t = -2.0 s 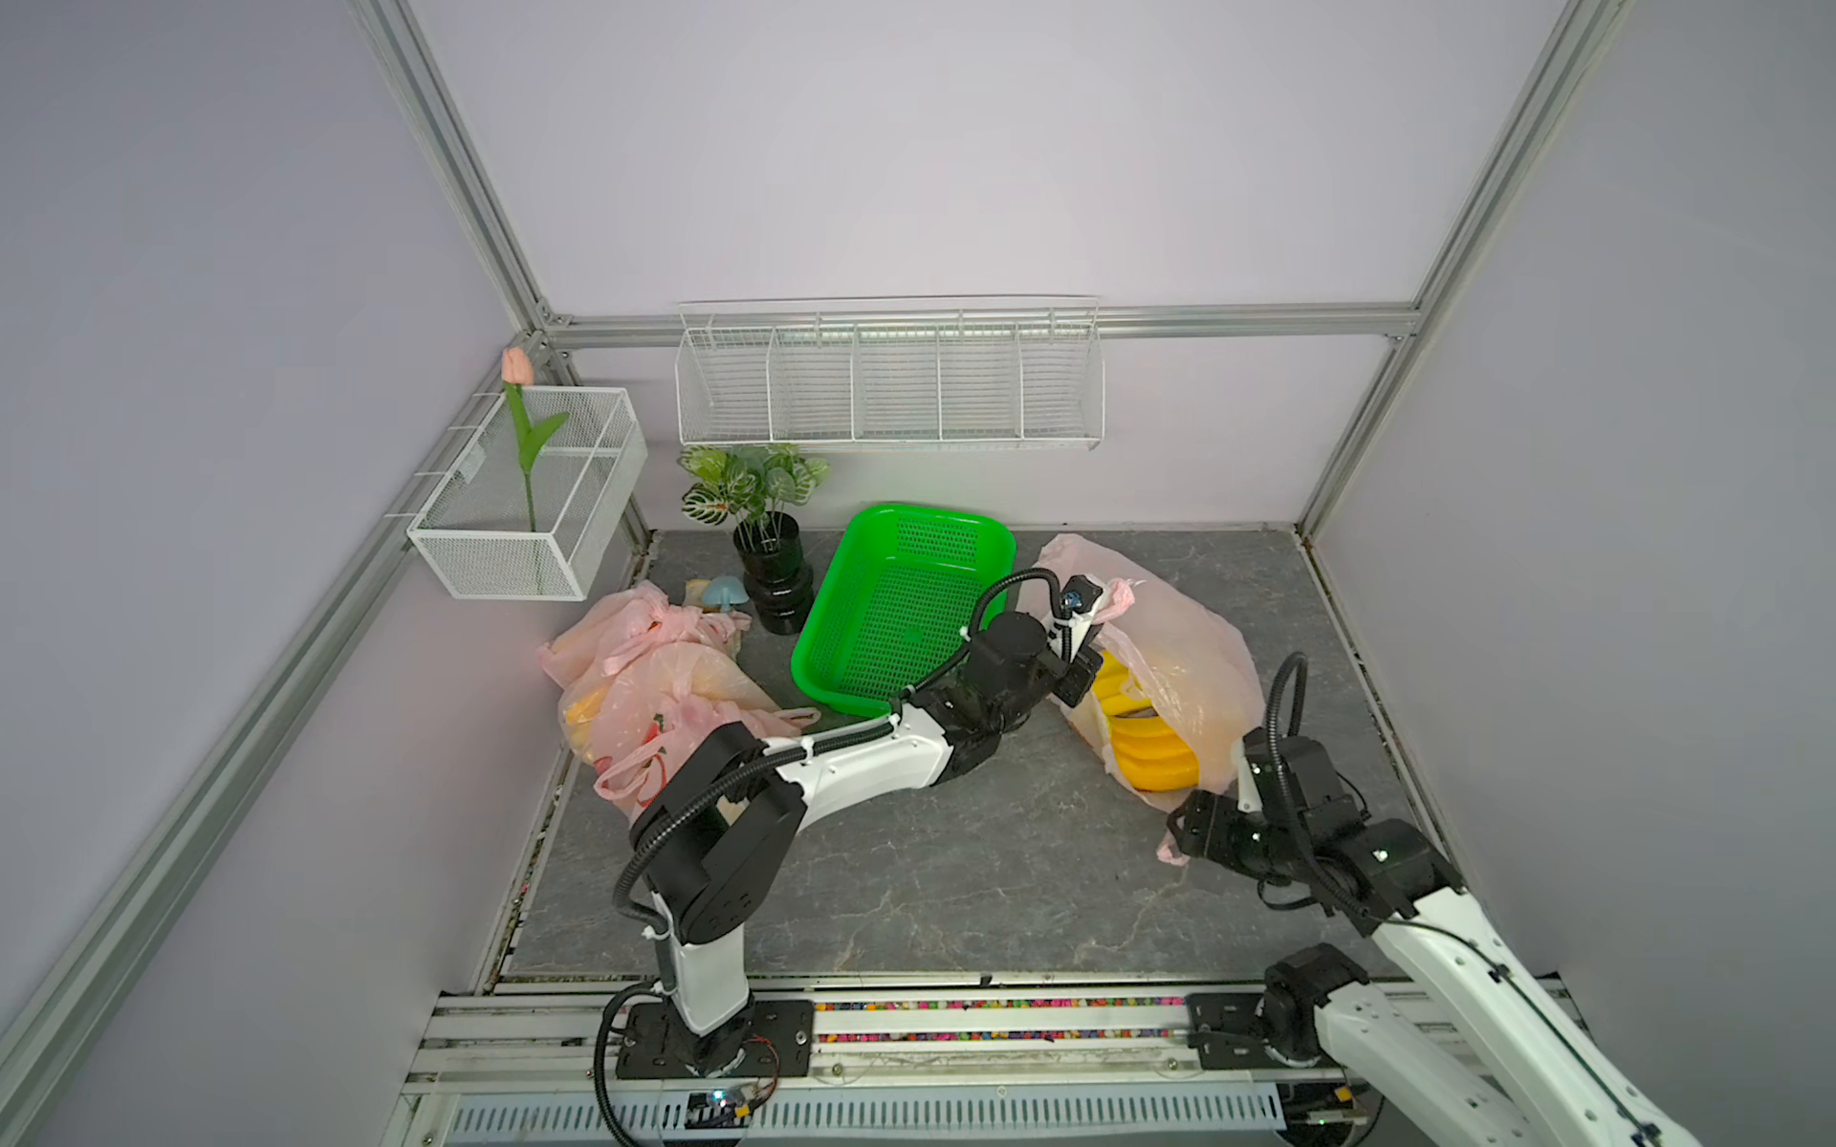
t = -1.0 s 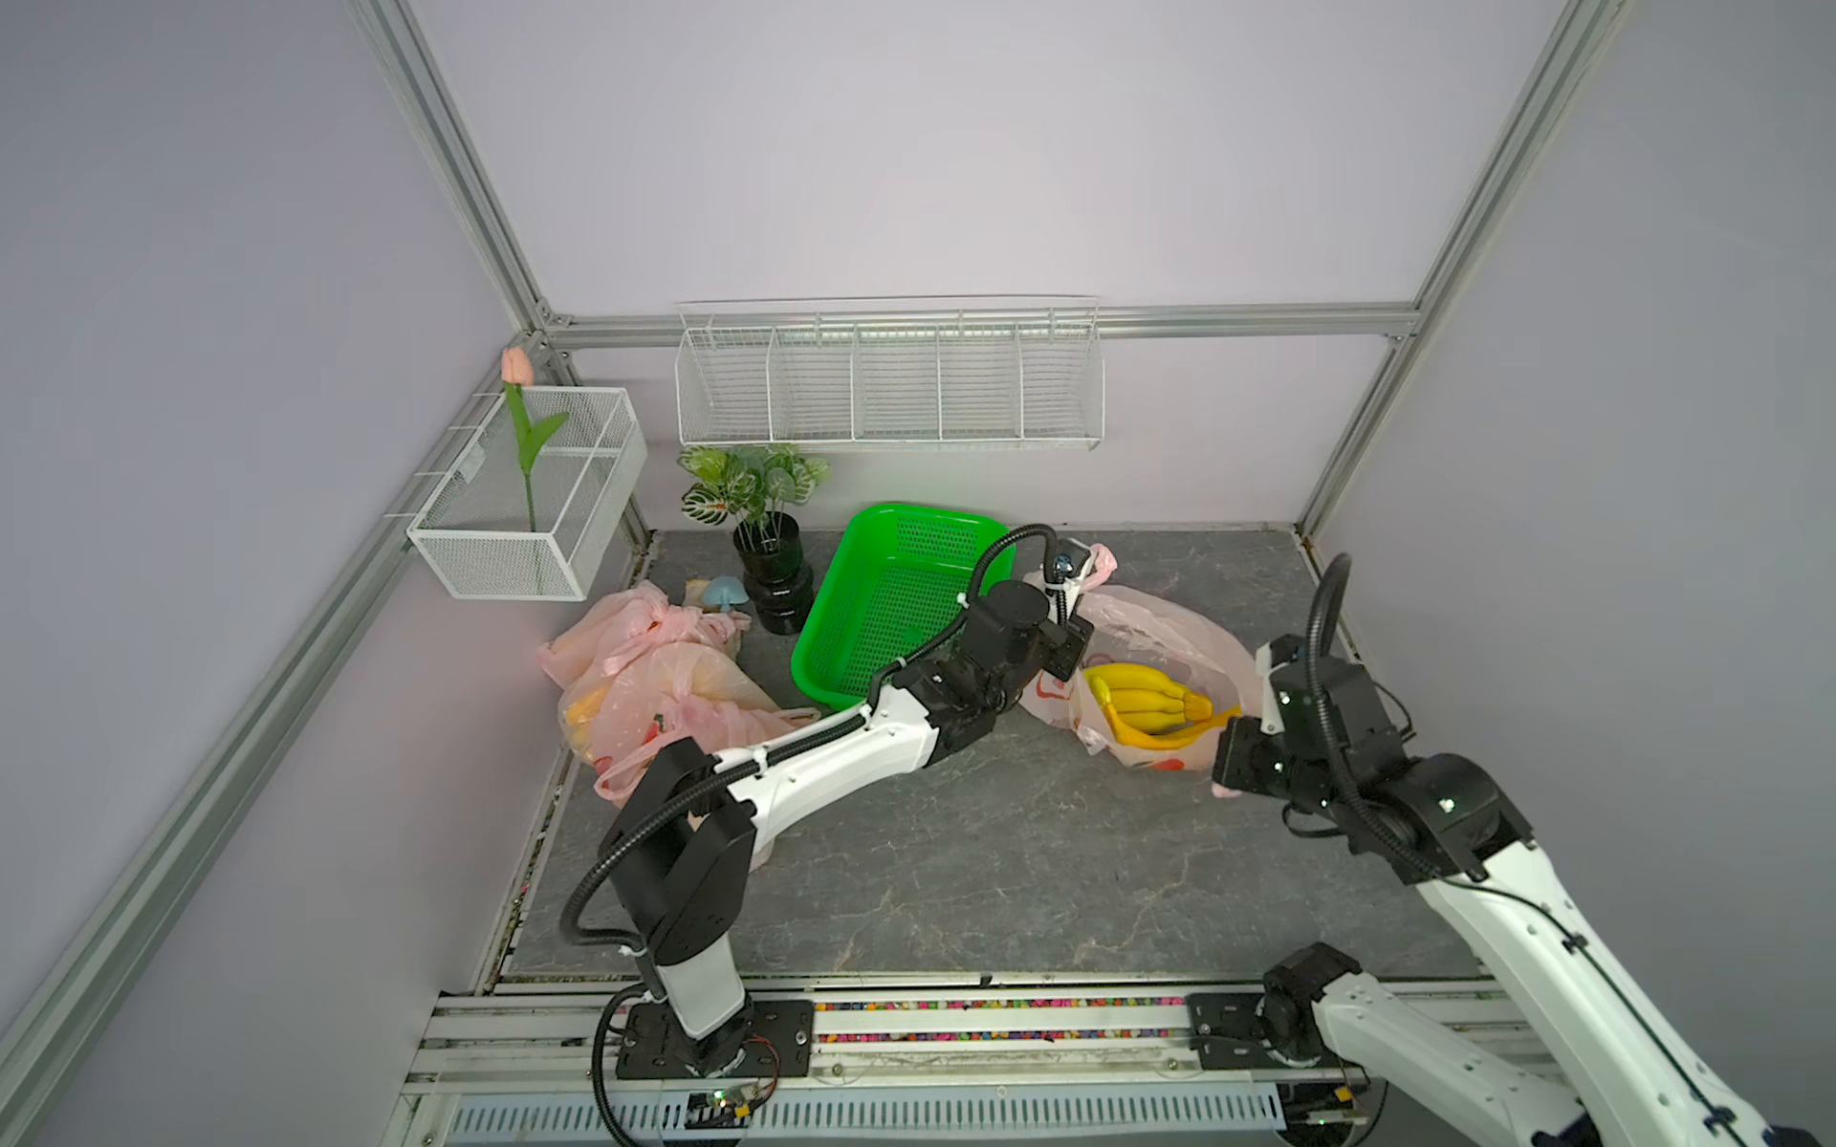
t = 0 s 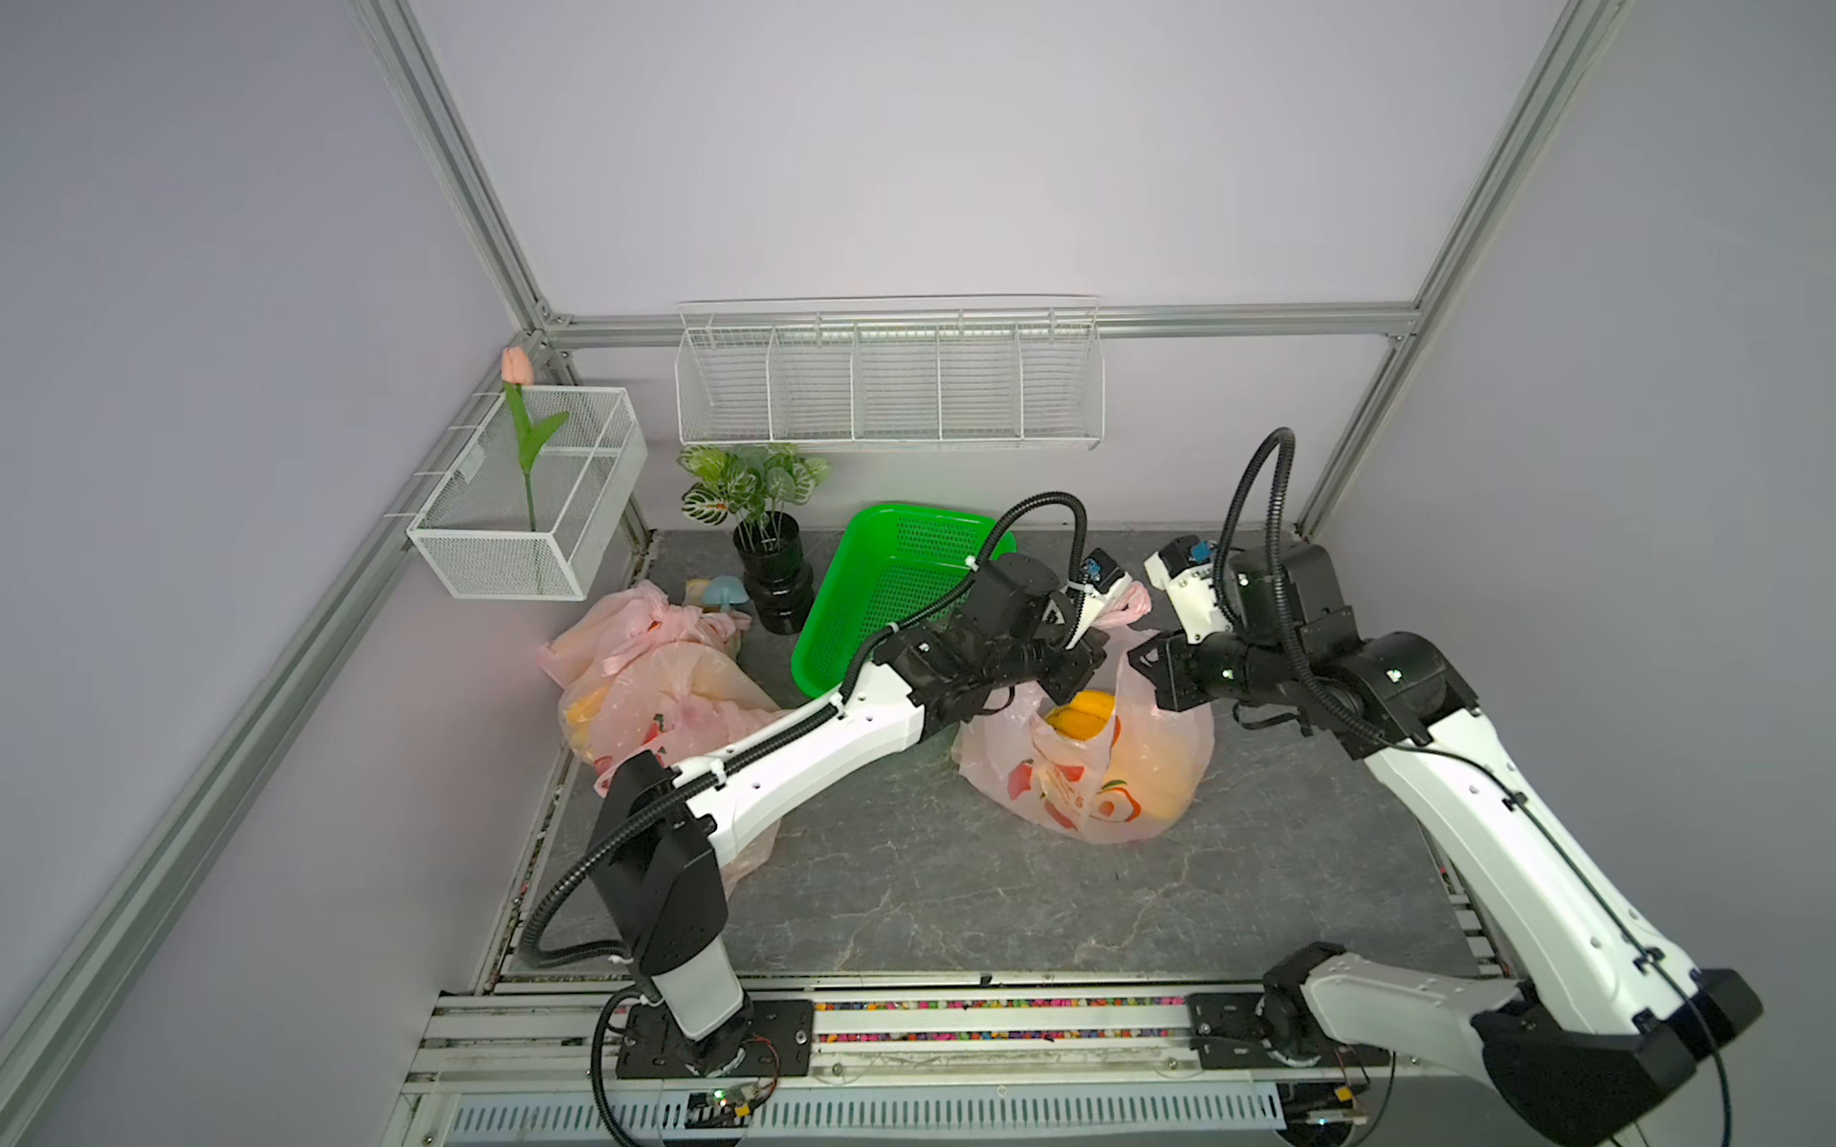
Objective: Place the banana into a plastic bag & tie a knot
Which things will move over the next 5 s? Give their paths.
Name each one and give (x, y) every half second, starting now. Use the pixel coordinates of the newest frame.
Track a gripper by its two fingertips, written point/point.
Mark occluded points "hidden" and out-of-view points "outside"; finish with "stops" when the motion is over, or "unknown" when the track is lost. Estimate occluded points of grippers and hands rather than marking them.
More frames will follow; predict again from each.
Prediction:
robot's left gripper: (1104, 638)/(1105, 639) (1092, 648)/(1093, 650) (1058, 602)/(1059, 603) (1061, 583)/(1063, 583) (1088, 620)/(1100, 635) (1100, 659)/(1117, 698) (1101, 649)/(1122, 701) (1127, 668)/(1132, 681) (1127, 665)/(1129, 669) (1130, 670)/(1132, 674) (1126, 674)/(1132, 692)
robot's right gripper: (1132, 656)/(1134, 656) (1118, 655)/(1136, 650) (1157, 678)/(1183, 672) (1163, 646)/(1165, 645) (1123, 652)/(1125, 651) (1117, 659)/(1119, 658) (1101, 668)/(1103, 667) (1101, 665)/(1108, 660) (1143, 665)/(1184, 647) (1108, 637)/(1152, 626) (1128, 626)/(1135, 624)

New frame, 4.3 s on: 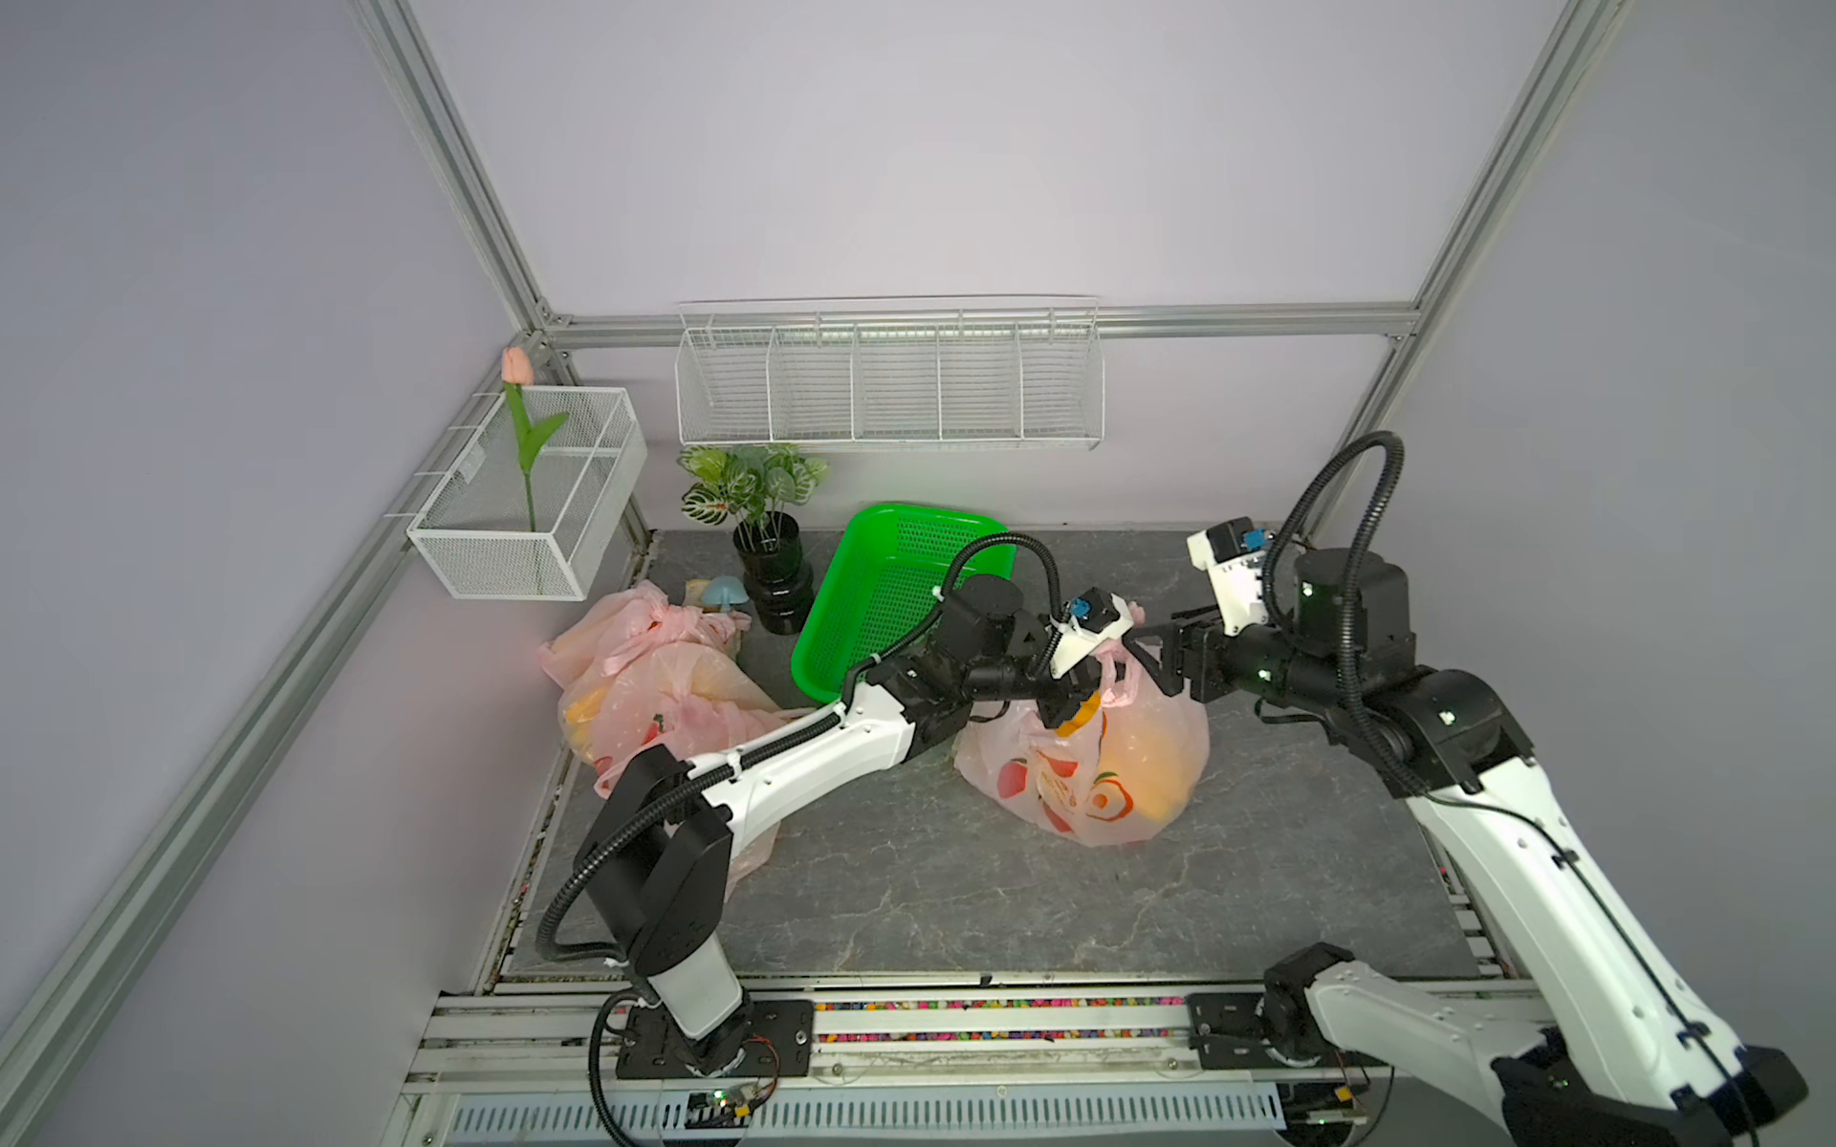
robot's left gripper: (1129, 668)/(1131, 672) (1128, 680)/(1132, 692) (1125, 655)/(1138, 689) (1129, 655)/(1133, 664) (1124, 657)/(1127, 662) (1114, 659)/(1118, 666) (1097, 647)/(1101, 653) (1093, 656)/(1095, 659) (1090, 662)/(1098, 677) stops
robot's right gripper: (1125, 634)/(1173, 620) (1111, 636)/(1126, 632) (1112, 627)/(1115, 626) (1113, 616)/(1116, 616) (1145, 627)/(1146, 627) (1152, 661)/(1154, 661) (1139, 684)/(1140, 683) (1077, 691)/(1079, 690) (1087, 680)/(1089, 680) (1089, 687)/(1091, 687) (1077, 694)/(1079, 694)

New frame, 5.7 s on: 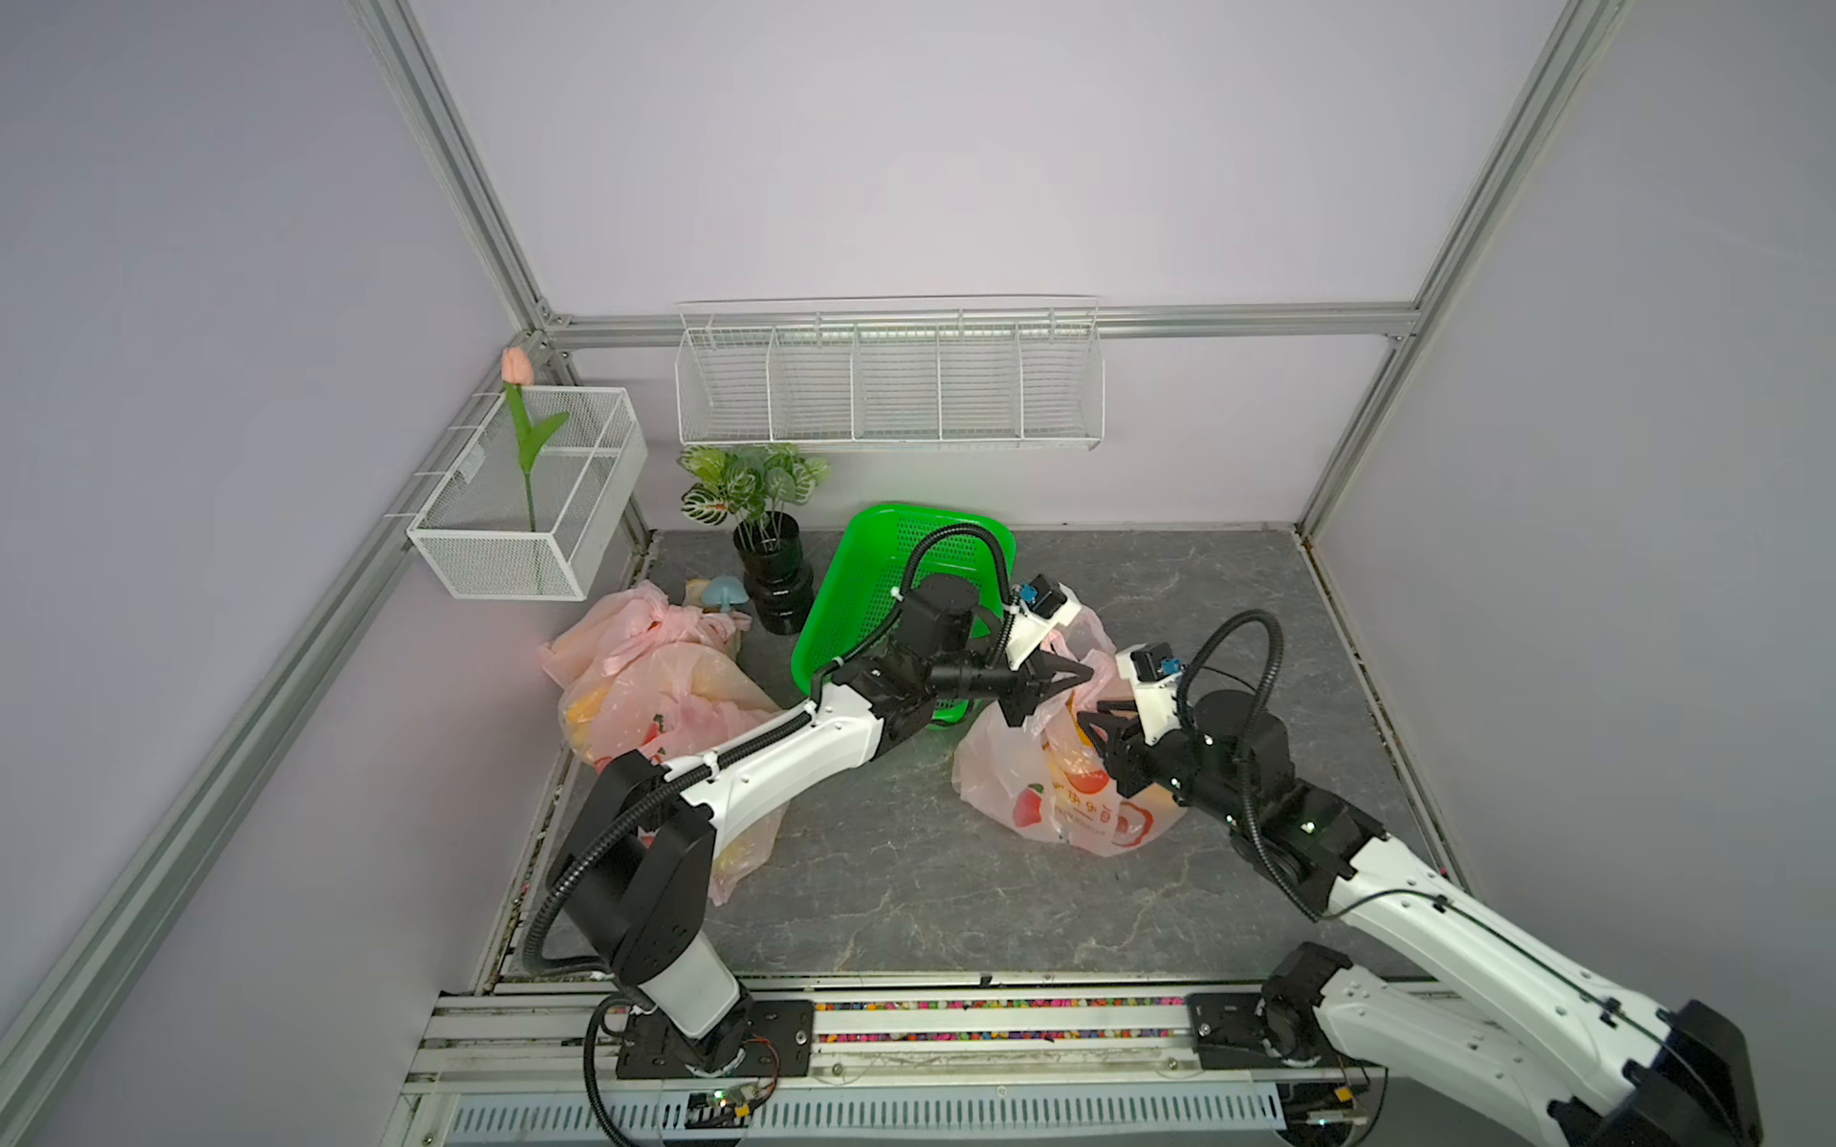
robot's left gripper: (1089, 673)/(1090, 674) (1085, 680)/(1085, 681) (1083, 703)/(1083, 705) (1079, 714)/(1080, 715) (1074, 684)/(1081, 715) (1046, 673)/(1063, 707) (1078, 712)/(1078, 714) (1110, 737)/(1111, 744) (1045, 656)/(1062, 684) (1092, 707)/(1100, 721) (1099, 715)/(1112, 732)
robot's right gripper: (1077, 712)/(1096, 702) (1092, 713)/(1135, 686) (1064, 711)/(1102, 677) (1059, 714)/(1068, 703) (1080, 700)/(1082, 699) (1086, 699)/(1088, 697) (1110, 678)/(1112, 677) (1106, 669)/(1108, 668) (1119, 671)/(1121, 670) (1127, 654)/(1129, 653) (1131, 651)/(1132, 650)

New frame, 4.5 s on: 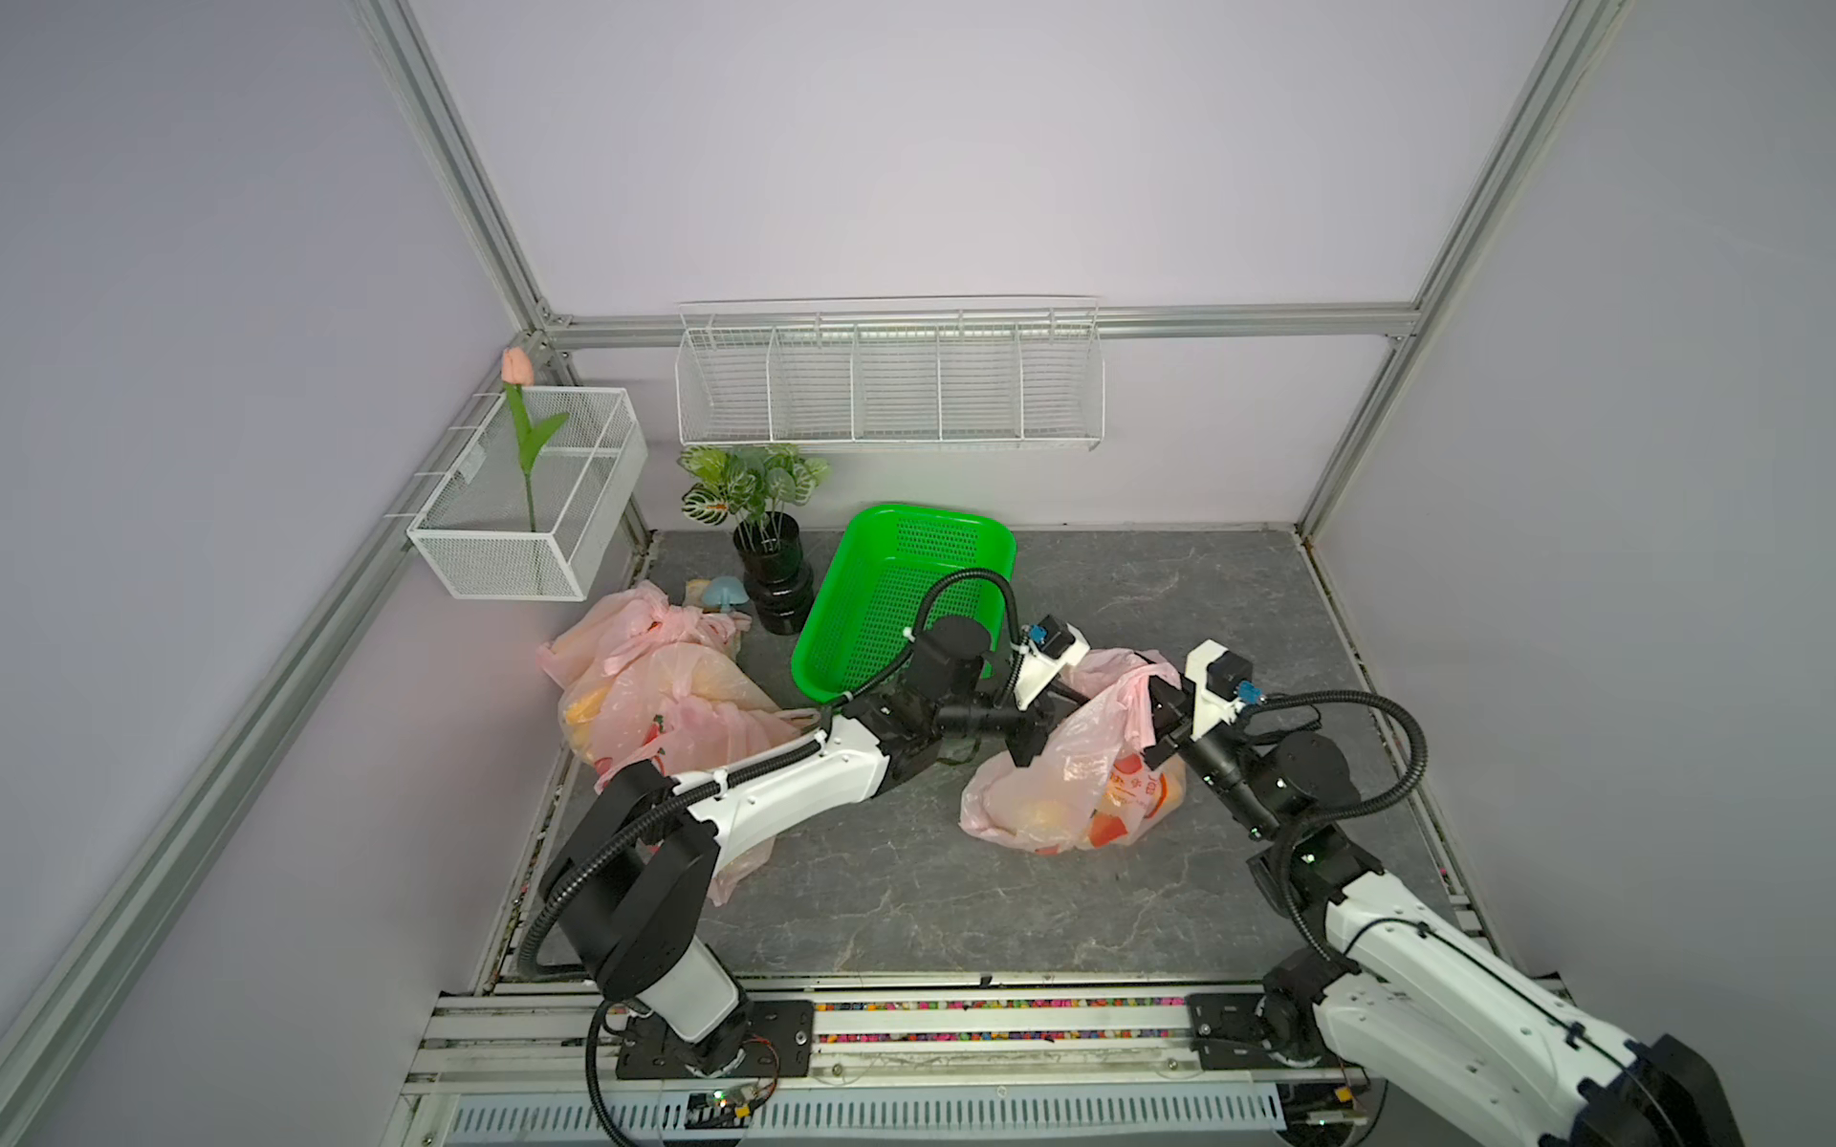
pink plastic bag: (1079, 757) (1099, 757) (1116, 768) (1116, 766) (1116, 767) (1118, 769) (1118, 773) (1111, 779) (1108, 780) (1103, 771) (1097, 768)
robot's left gripper: (1092, 707)/(1100, 721) (1099, 715)/(1112, 732) (1138, 762)/(1140, 766) (1118, 740)/(1124, 749) (1095, 652)/(1096, 653) (1104, 692)/(1109, 699) (1108, 692)/(1119, 706) (1104, 692)/(1113, 704) (1100, 696)/(1101, 697) (1083, 672)/(1084, 673) (1077, 668)/(1078, 668)
robot's right gripper: (1127, 654)/(1129, 653) (1131, 651)/(1132, 650) (1122, 652)/(1123, 651) (1124, 649)/(1126, 648) (1122, 651)/(1123, 650) (1120, 652)/(1121, 651) (1116, 655)/(1117, 654) (1105, 665)/(1106, 664) (1098, 673)/(1101, 670) (1110, 691)/(1144, 667) (1111, 727)/(1144, 698)

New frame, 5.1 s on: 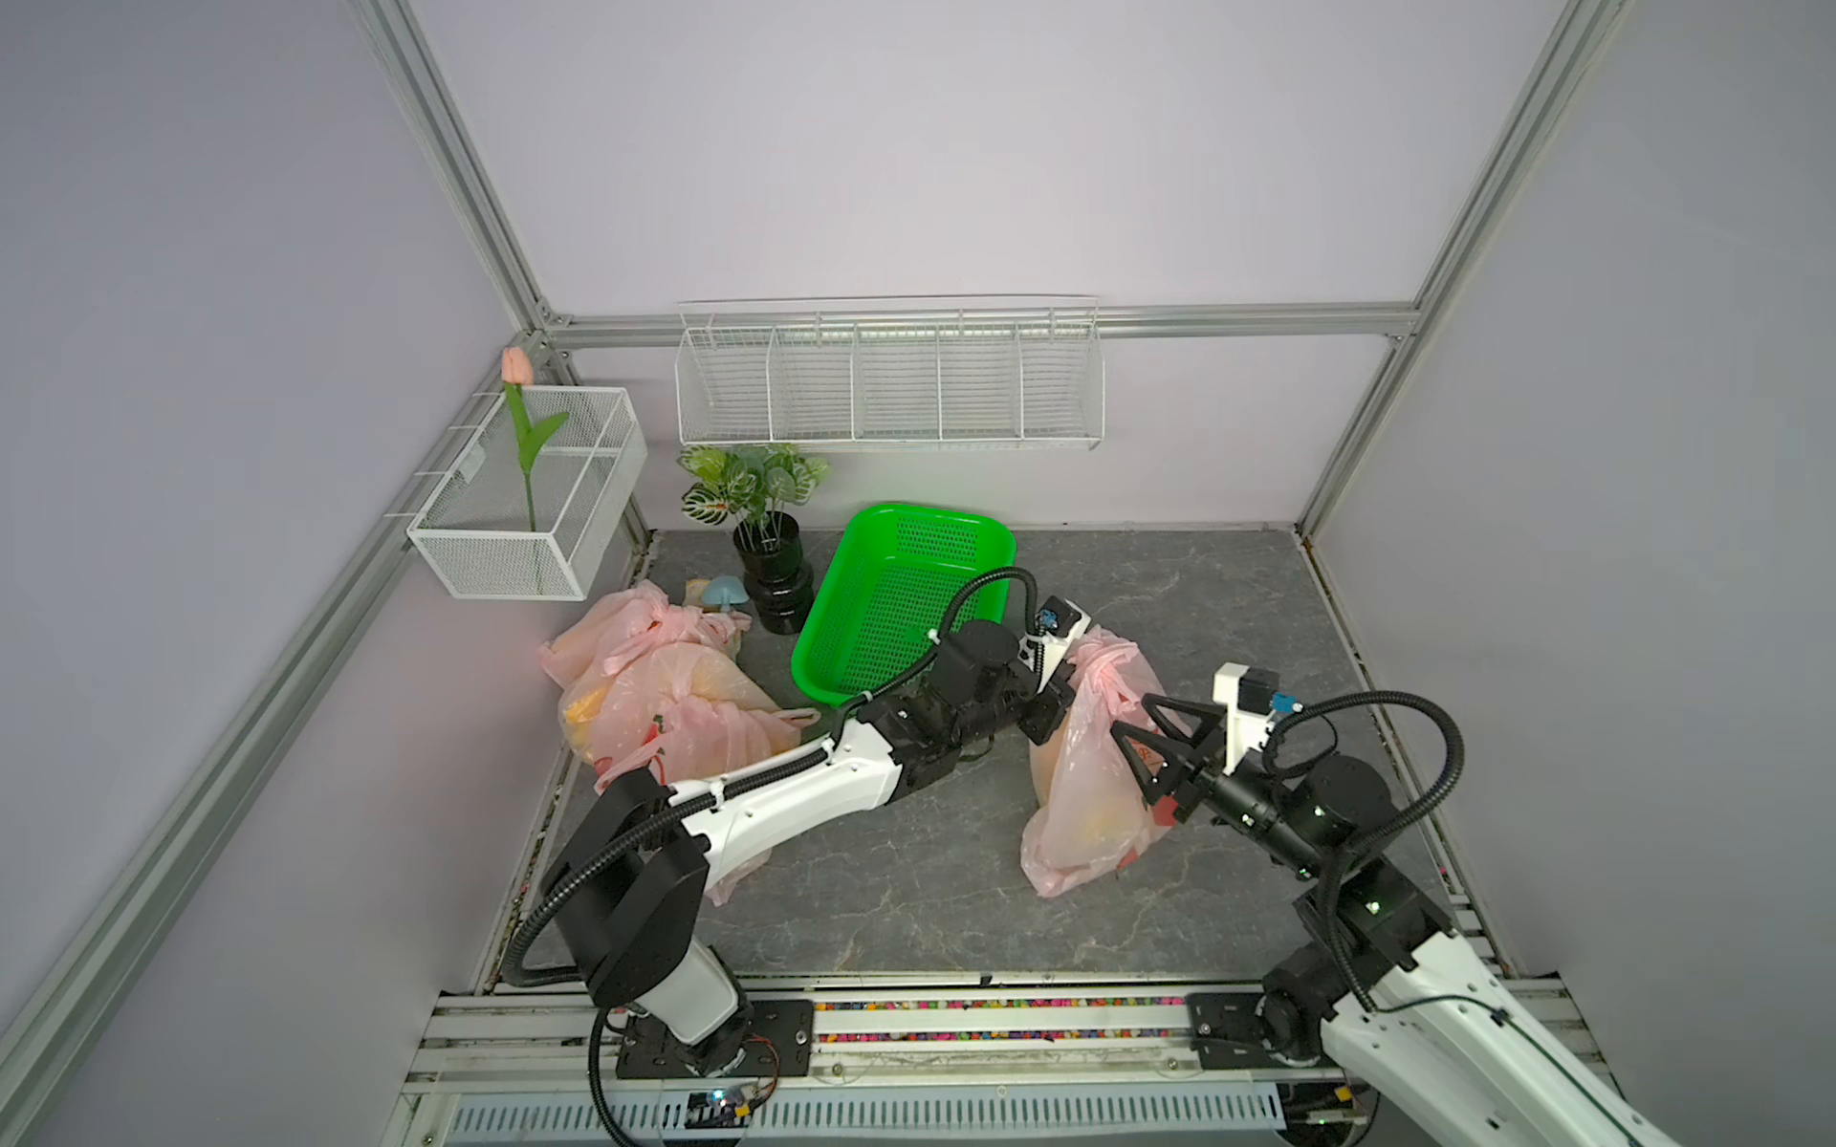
pink plastic bag: (1096, 768) (1104, 772) (1109, 773) (1103, 767) (1100, 748) (1096, 712) (1087, 688) stops
yellow banana bunch: (1084, 783) (1086, 781) (1086, 778) (1082, 770) (1080, 754) (1076, 716) (1067, 684) stops
robot's left gripper: (1078, 670)/(1079, 671) (1079, 673)/(1080, 674) (1038, 667)/(1039, 667) (986, 672)/(987, 673) (975, 687)/(976, 687) (984, 583)/(985, 583) (970, 651)/(971, 651) (977, 573)/(988, 575) (855, 575)/(929, 578) (729, 662)/(802, 657) (719, 641)/(794, 644)
robot's right gripper: (1111, 723)/(1141, 698) (1131, 692)/(1133, 691) (1158, 691)/(1160, 691) (1179, 704)/(1181, 704) (1200, 717)/(1202, 717) (1217, 636)/(1219, 636) (1201, 702)/(1202, 703) (1199, 665)/(1218, 673) (1251, 663)/(1317, 692) (1237, 705)/(1301, 725) (1205, 693)/(1267, 699)

